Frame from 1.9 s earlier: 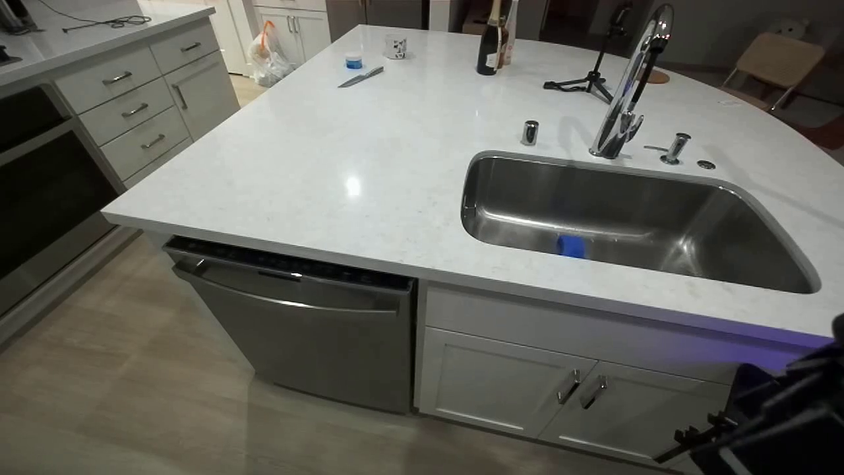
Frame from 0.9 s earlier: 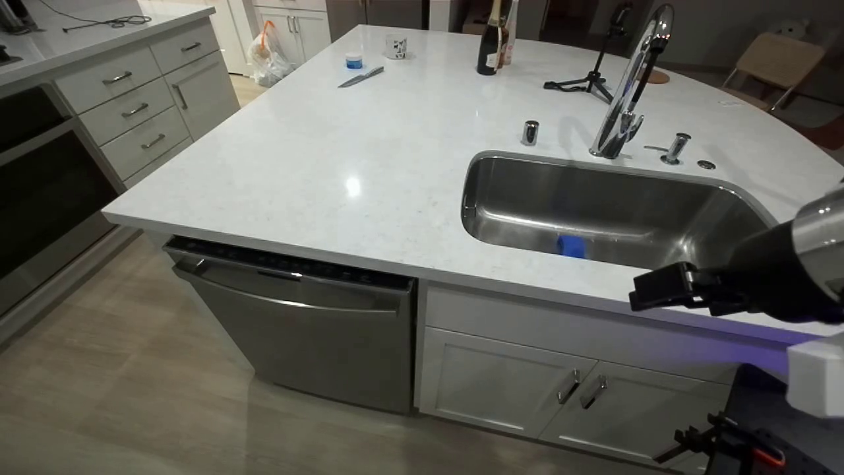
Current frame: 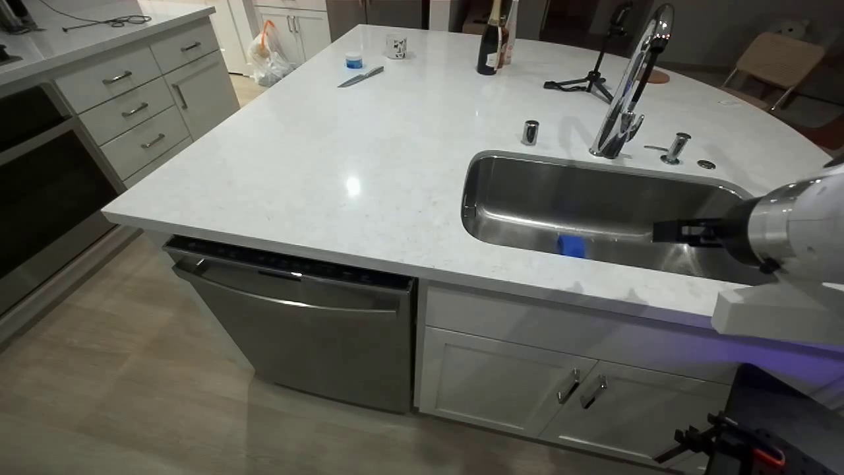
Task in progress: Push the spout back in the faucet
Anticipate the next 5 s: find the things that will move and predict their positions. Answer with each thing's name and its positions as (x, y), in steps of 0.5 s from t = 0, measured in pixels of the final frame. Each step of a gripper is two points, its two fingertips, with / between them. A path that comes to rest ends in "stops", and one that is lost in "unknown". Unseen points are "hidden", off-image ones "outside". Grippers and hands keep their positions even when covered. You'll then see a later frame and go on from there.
gripper: (735, 238)/(664, 236) (727, 193)/(664, 199) (695, 171)/(640, 176) (651, 159)/(602, 165) (637, 157)/(592, 162) (640, 149)/(595, 155) (646, 146)/(601, 150) (646, 147)/(601, 151) (654, 146)/(609, 147) (663, 143)/(618, 139) (660, 143)/(616, 138)

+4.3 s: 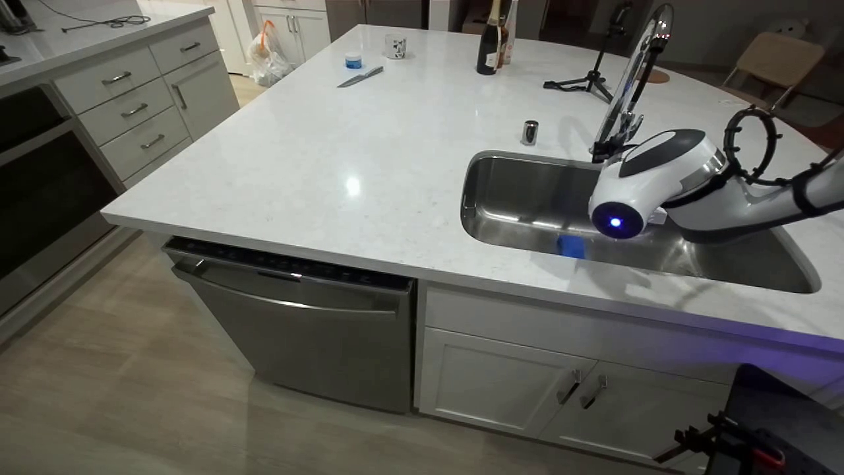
chrome faucet spout head: (618, 135) (618, 135) (618, 135) (618, 135) (616, 135) (615, 135) (613, 134) (613, 133) (607, 129) (607, 124) (607, 119)
gripper: (660, 143)/(615, 142) (663, 143)/(618, 139) (656, 141)/(613, 137) (650, 138)/(608, 133) (641, 144)/(601, 139) (630, 141)/(604, 138) (628, 139)/(609, 137) (626, 139)/(607, 137) (616, 138)/(597, 135) (613, 132)/(594, 129) (612, 127)/(593, 125)

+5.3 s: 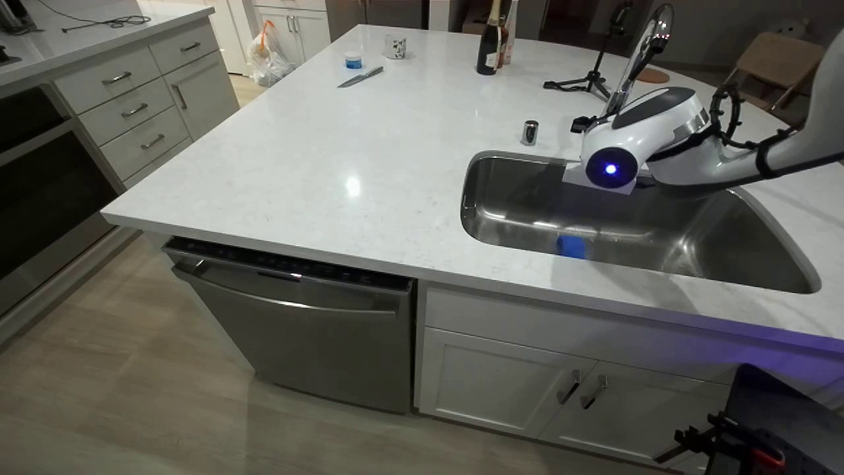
chrome faucet spout head: (611, 115) (620, 109) (633, 102) (642, 97) (648, 92) (645, 89) (639, 85) (638, 81) (639, 75) stops
gripper: (615, 124)/(596, 121) (632, 121)/(611, 120) (644, 118)/(622, 118) (661, 107)/(638, 106) (662, 108)/(639, 104) (652, 108)/(631, 103) (642, 97)/(622, 92) (642, 94)/(622, 88) (644, 88)/(624, 82) (638, 86)/(619, 81) (635, 88)/(615, 84)

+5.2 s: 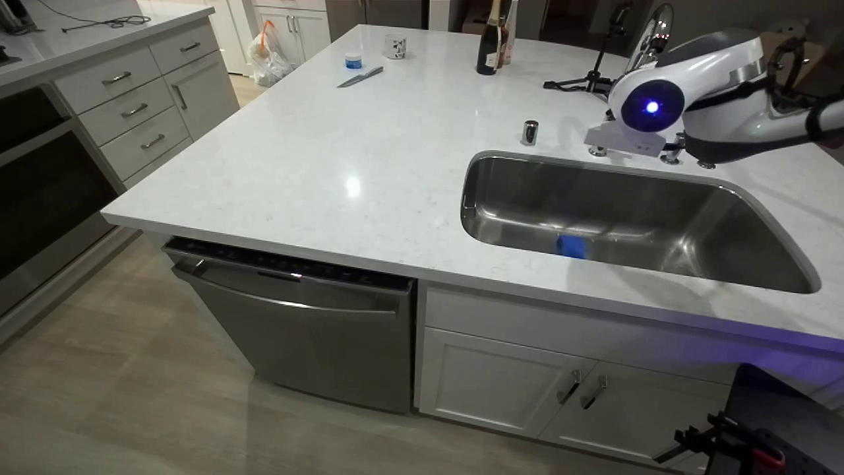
gripper: (637, 89)/(616, 86) (639, 93)/(618, 93) (643, 96)/(621, 95) (649, 99)/(628, 97) (649, 97)/(627, 93) (648, 91)/(627, 86) (650, 85)/(630, 79) (652, 80)/(632, 72) (659, 75)/(625, 61) (655, 86)/(612, 76) (650, 117)/(604, 121)

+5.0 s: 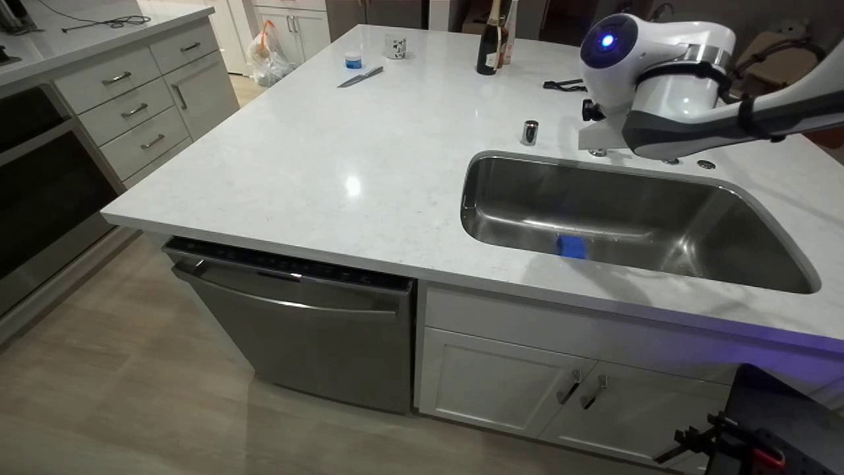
gripper: (650, 117)/(604, 121) (644, 125)/(601, 134) (634, 137)/(596, 141) (615, 137)/(600, 137) (614, 132)/(614, 132) (629, 119)/(628, 119) (634, 112)/(634, 112) stops

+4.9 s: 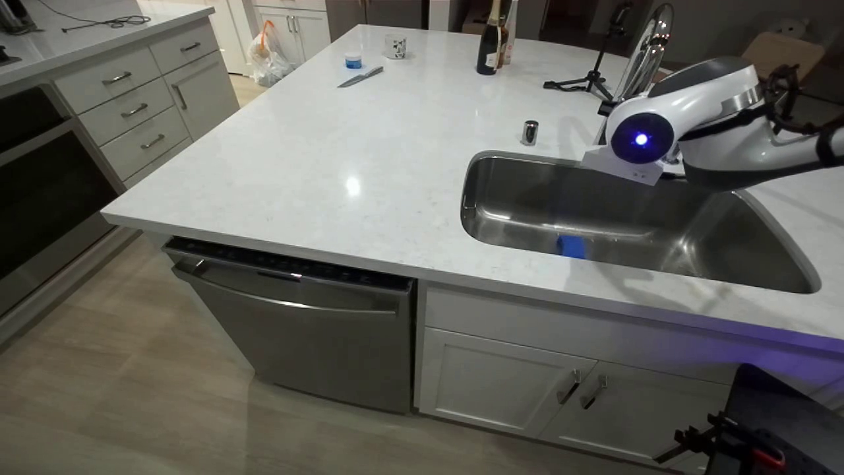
gripper: (633, 110)/(632, 110) (636, 111)/(635, 111) (636, 113)/(635, 112) (623, 104)/(622, 104) (623, 101)/(620, 101) (634, 103)/(605, 99) (639, 105)/(594, 105) (632, 105)/(588, 111) (624, 109)/(582, 120) (613, 126)/(574, 142) (612, 135)/(574, 151)

